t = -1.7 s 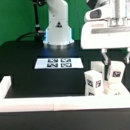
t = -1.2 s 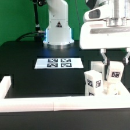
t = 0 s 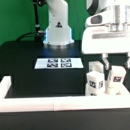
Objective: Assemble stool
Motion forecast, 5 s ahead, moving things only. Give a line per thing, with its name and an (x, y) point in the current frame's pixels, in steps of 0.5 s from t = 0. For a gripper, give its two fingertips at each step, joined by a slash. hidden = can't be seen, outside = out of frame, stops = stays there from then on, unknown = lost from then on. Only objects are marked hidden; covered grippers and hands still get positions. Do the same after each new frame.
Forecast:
white stool leg: (116, 78) (116, 78) (117, 78) (117, 78) (114, 77) (113, 77) (113, 77) (114, 77) (114, 77) (114, 77) (111, 77)
white stool leg: (96, 83) (96, 83) (96, 83) (96, 83) (96, 83) (96, 83) (96, 83) (96, 83) (96, 83) (96, 83) (93, 83)
white stool leg: (96, 73) (96, 73) (96, 73) (96, 73) (96, 73) (96, 73) (96, 73) (96, 73) (96, 73) (96, 73) (94, 73)
round white stool seat: (102, 91) (102, 91) (102, 91) (102, 91) (102, 91) (102, 91) (102, 91) (102, 91) (102, 91) (102, 91) (100, 91)
gripper: (112, 69)/(124, 69) (109, 69)/(127, 69) (106, 69)/(129, 69) (113, 67)/outside (104, 69)/(128, 69) (100, 66)/(124, 68) (107, 72)/outside (106, 73)/outside (106, 73)/outside (105, 76)/(129, 77) (99, 75)/(123, 77)

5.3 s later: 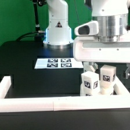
white stool leg: (108, 77) (108, 77) (108, 77) (110, 77) (112, 77) (116, 78) (115, 78) (104, 77) (101, 77) stops
white stool leg: (91, 83) (91, 83) (91, 83) (92, 83) (94, 80) (96, 76) (97, 75) (90, 80) (88, 81) stops
white stool leg: (91, 73) (91, 73) (91, 73) (95, 73) (101, 72) (105, 69) (104, 68) (98, 71) (96, 72) stops
round white stool seat: (97, 91) (97, 91) (97, 91) (99, 91) (102, 90) (101, 88) (100, 88) (98, 90) stops
gripper: (99, 76)/(123, 77) (101, 76)/(125, 78) (101, 76)/(124, 78) (107, 76)/(118, 78) (109, 76)/(115, 81) (123, 78)/(124, 82) (123, 77)/(122, 84) (122, 68)/(129, 75) (121, 64)/outside (117, 62)/outside (111, 64)/outside

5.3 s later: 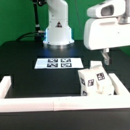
white stool leg: (101, 77) (101, 77) (101, 77) (101, 77) (101, 77) (101, 77) (101, 77) (102, 76) (112, 78) (111, 80) (111, 81)
white stool leg: (88, 81) (88, 81) (88, 81) (88, 81) (88, 81) (88, 81) (86, 80) (86, 78) (89, 77) stops
white stool leg: (96, 72) (96, 72) (96, 72) (96, 72) (96, 72) (96, 72) (97, 72) (102, 72) (106, 74) stops
round white stool seat: (98, 91) (98, 91) (98, 91) (98, 91) (98, 91) (98, 91) (97, 90) (98, 90) (102, 90) stops
gripper: (109, 64)/outside (108, 69)/(121, 65) (106, 71)/(113, 67) (106, 75)/(111, 71) (104, 76)/(110, 71) (101, 77)/(107, 73) (101, 77)/(106, 74) (102, 77)/(109, 76) (105, 79)/(117, 80) (105, 80)/(117, 83) (104, 81)/(114, 85)

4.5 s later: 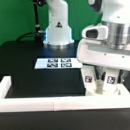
white stool leg: (111, 80) (111, 81) (111, 81) (115, 81) (114, 80) stops
gripper: (105, 80)/(117, 83) (104, 81)/(114, 85) (105, 81)/(111, 86) (108, 81)/(108, 86) (109, 81)/(106, 87) (112, 69)/(115, 75) (109, 66)/(122, 70) (109, 63)/outside (108, 65)/outside (110, 68)/(129, 64) (110, 74)/(124, 68)

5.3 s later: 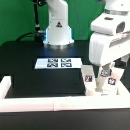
white stool leg: (113, 80) (113, 80) (112, 80) (113, 81) (112, 82) (110, 82) stops
white stool leg: (89, 77) (89, 77) (88, 77) (90, 79) (91, 81) (91, 80) stops
white stool leg: (105, 73) (105, 73) (105, 73) (104, 73) (103, 73) (104, 73) stops
gripper: (109, 75)/(121, 68) (109, 81)/(120, 75) (110, 80)/(118, 77) (106, 80)/(118, 79) (105, 79)/(117, 81) (105, 78)/(114, 81) (107, 77)/(110, 81) (110, 77)/(107, 81) (112, 77)/(108, 80) (115, 68)/(115, 72) (111, 65)/(122, 66)

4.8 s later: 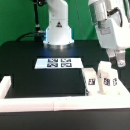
white stool leg: (110, 81) (110, 81) (110, 81) (110, 81) (110, 81) (110, 81) (110, 81) (109, 81) (110, 82) (109, 82) (106, 82)
white stool leg: (90, 80) (90, 80) (90, 80) (90, 80) (90, 80) (90, 80) (90, 79) (89, 79) (89, 79) (88, 78) (87, 77)
white stool leg: (104, 73) (104, 73) (104, 73) (104, 73) (104, 73) (104, 73) (104, 73) (105, 73) (105, 73) (106, 73) (107, 74)
gripper: (113, 64)/(121, 66) (108, 64)/(129, 63) (109, 64)/outside (106, 72)/(128, 69) (104, 74)/(125, 71) (102, 76)/(122, 73) (99, 83)/(116, 79) (102, 82)/(112, 80) (102, 81)/(113, 81) (104, 80)/(115, 82) (105, 80)/(113, 84)

